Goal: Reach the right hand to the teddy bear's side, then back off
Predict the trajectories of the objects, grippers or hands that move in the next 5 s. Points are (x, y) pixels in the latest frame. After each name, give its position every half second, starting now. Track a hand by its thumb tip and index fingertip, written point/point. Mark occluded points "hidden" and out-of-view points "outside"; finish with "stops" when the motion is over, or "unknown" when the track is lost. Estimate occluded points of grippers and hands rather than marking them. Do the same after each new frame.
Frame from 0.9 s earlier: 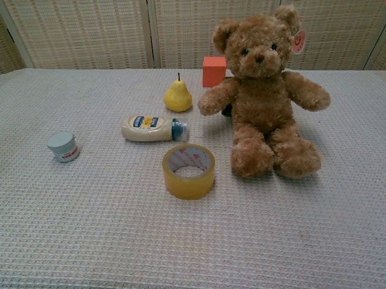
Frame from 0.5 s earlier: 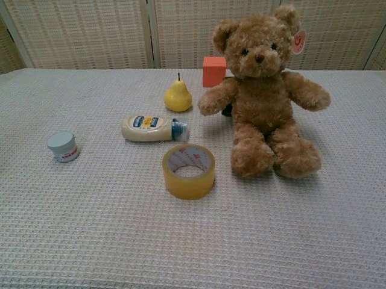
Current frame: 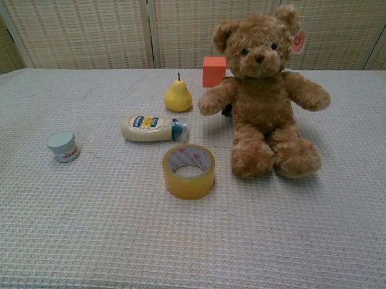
black and silver robot hand: outside (385, 107)/(367, 62) (358, 119)/(342, 76) (326, 117)/(316, 82) (315, 112)/(306, 73) (306, 114)/(298, 75) (310, 111)/(303, 76) (312, 106)/(309, 81) (317, 100)/(315, 78) (317, 108)/(316, 86) (322, 99)/(319, 78)

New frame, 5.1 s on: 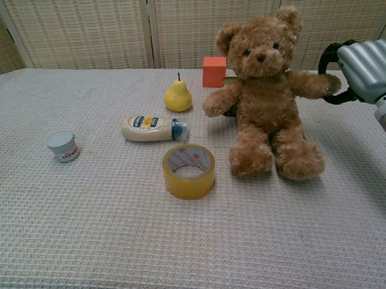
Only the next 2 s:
black and silver robot hand: (323, 96)/(320, 75) (321, 92)/(319, 71) (320, 104)/(317, 82) (323, 91)/(321, 70) (325, 122)/(314, 64)

